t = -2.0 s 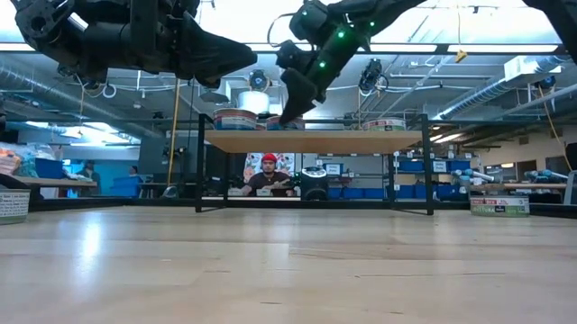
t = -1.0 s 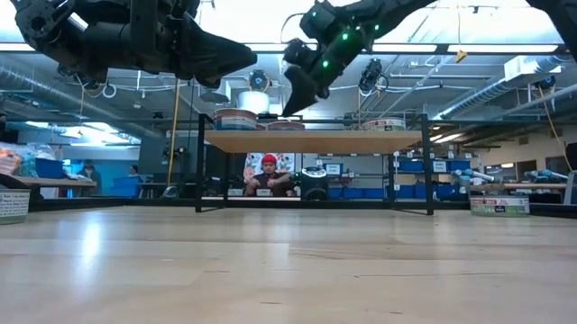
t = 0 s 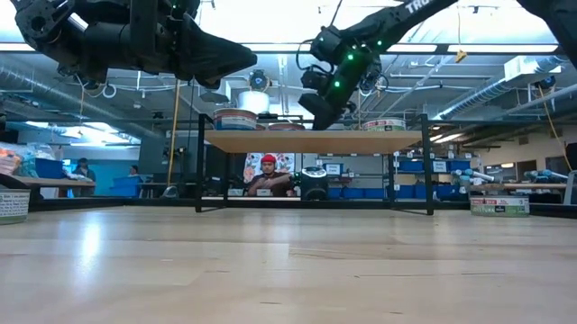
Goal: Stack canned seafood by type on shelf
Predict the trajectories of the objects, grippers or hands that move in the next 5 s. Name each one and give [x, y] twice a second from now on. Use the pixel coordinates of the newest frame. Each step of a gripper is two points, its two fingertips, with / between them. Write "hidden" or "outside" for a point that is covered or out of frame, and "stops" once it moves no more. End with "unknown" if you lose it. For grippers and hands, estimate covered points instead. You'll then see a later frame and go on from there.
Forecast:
robot's left gripper: [257, 59]/[251, 53] [257, 59]/[251, 53] [257, 59]/[251, 53] [256, 56]/[251, 49] [247, 41]/[244, 34] [245, 38]/[241, 30] [245, 41]/[240, 34] [247, 57]/[243, 52] [195, 46]/[191, 44] [62, 113]/[51, 104] outside
robot's right gripper: [313, 134]/[313, 134] [305, 131]/[305, 131] [306, 121]/[306, 121] [333, 98]/[333, 98] [387, 104]/[387, 104] [464, 164]/[467, 163] [482, 184]/[488, 180] [491, 176]/[491, 175] [425, 137]/[425, 138] [385, 116]/[384, 117] [364, 101]/[364, 101]

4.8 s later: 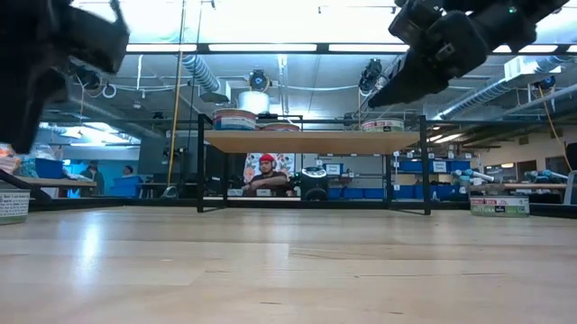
green-label tuna can: [5, 206] [5, 206] [5, 206] [2, 206] [1, 207] [0, 206] [0, 206] [6, 206] [18, 206] [41, 204] [110, 197]
robot's left gripper: [20, 153]/[6, 141] outside outside outside outside outside outside outside outside [16, 184]/[16, 184] [113, 173]/[113, 173]
robot's right gripper: [369, 104]/[369, 105] [362, 100]/[362, 100] [363, 100]/[362, 100] [363, 98]/[363, 99] [363, 98]/[363, 99] [364, 99]/[363, 99] [364, 100]/[364, 100] [366, 102]/[365, 102] [366, 102]/[365, 102] [366, 103]/[366, 103] [364, 90]/[361, 93]

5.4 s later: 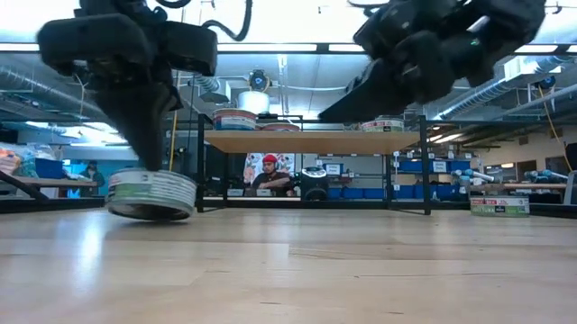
green-label tuna can: [151, 195] [163, 209] [165, 209] [168, 208] [177, 203] [188, 201] [210, 188] [204, 195] [204, 204] stops
robot's left gripper: [155, 170]/[155, 170] [169, 170]/[169, 169] [164, 202]/[158, 203] [155, 214]/[154, 215] [165, 193]/[165, 193] [181, 185]/[181, 185] [208, 160]/[208, 160] [213, 150]/[213, 150] [202, 158]/[202, 158] [191, 193]/[186, 197] [191, 202]/[189, 205]
robot's right gripper: [324, 115]/[319, 118] [278, 168]/[272, 163] [277, 170]/[271, 164] [277, 170]/[271, 164] [275, 167]/[270, 161] [265, 156]/[257, 141] [258, 186]/[250, 165] [218, 194]/[216, 172] [227, 194]/[227, 188] [231, 194]/[230, 182] [232, 195]/[230, 182]

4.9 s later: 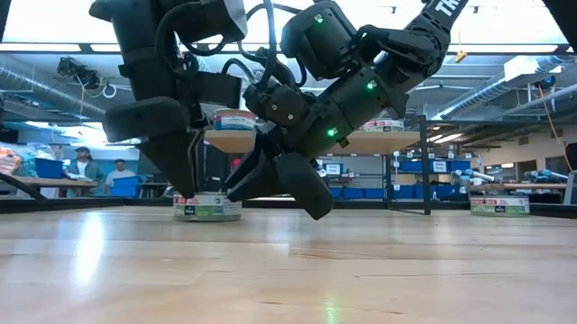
green-label tuna can: [207, 207] [200, 187] [206, 187] [209, 187] [213, 187] [207, 187] stops
robot's left gripper: [192, 196]/[188, 200] [176, 218]/[175, 218] [179, 195]/[179, 195] [196, 154]/[196, 154] [198, 147]/[200, 144] [183, 124]/[183, 124] [172, 123]/[172, 122] [151, 138]/[151, 138] [147, 162]/[147, 162] [151, 158]/[151, 157] [150, 158]/[150, 158]
robot's right gripper: [232, 195]/[230, 183] [231, 194]/[230, 182] [236, 197]/[234, 184] [264, 198]/[264, 194] [280, 199]/[280, 197] [287, 199]/[287, 198] [292, 213]/[292, 212] [287, 190]/[287, 189] [261, 157]/[261, 157] stops

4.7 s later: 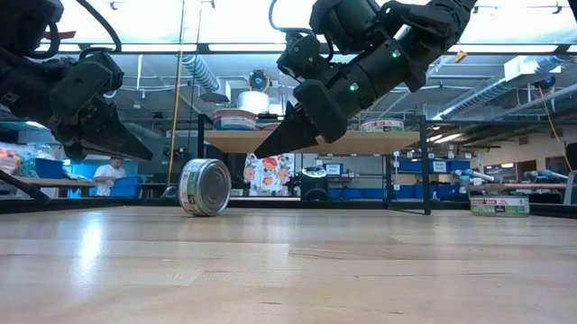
robot's left gripper: [150, 158]/[151, 158] [150, 158]/[150, 158] [150, 158]/[150, 158] [150, 158]/[150, 158] [150, 158]/[150, 158] [156, 149]/[156, 149] [160, 142]/[160, 141] [161, 140]/[161, 139] [174, 113]/[174, 103] [177, 108]/[177, 93] [179, 103]/[180, 93]
robot's right gripper: [258, 154]/[259, 153] [258, 154]/[259, 153] [259, 154]/[259, 154] [259, 154]/[259, 154] [252, 144]/[253, 144] [240, 126]/[243, 123] [240, 107]/[242, 102] [258, 120]/[258, 115] [264, 134]/[264, 134] [267, 143]/[267, 143] [286, 152]/[286, 152]

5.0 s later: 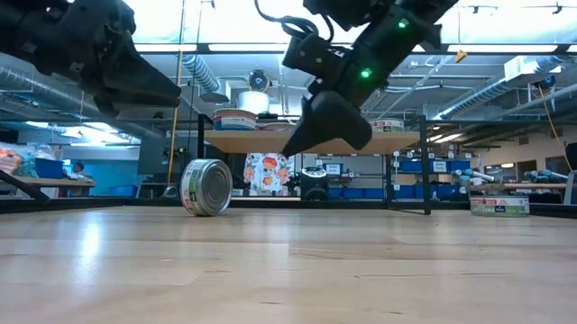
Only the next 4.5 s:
green-label tuna can: [206, 187] [206, 187] [206, 187] [206, 187] [206, 187] [206, 187] [219, 179] [251, 142] [277, 121] [288, 108]
robot's left gripper: [179, 103]/[180, 93] [198, 105]/[206, 94] [181, 139]/[201, 131] [179, 161]/[205, 158] [182, 170]/[209, 169] [188, 189]/[213, 191] [210, 178]/[219, 181] [240, 140]/[242, 147] [265, 120]/[265, 127] [277, 105]/[277, 111]
robot's right gripper: [286, 152]/[286, 152] [310, 131]/[310, 131] [313, 129]/[313, 129] [313, 130]/[313, 130] [314, 132]/[314, 132] [313, 132]/[313, 132] [314, 132]/[314, 132] [317, 120]/[317, 120] [319, 88]/[317, 84] [305, 81]/[300, 76]

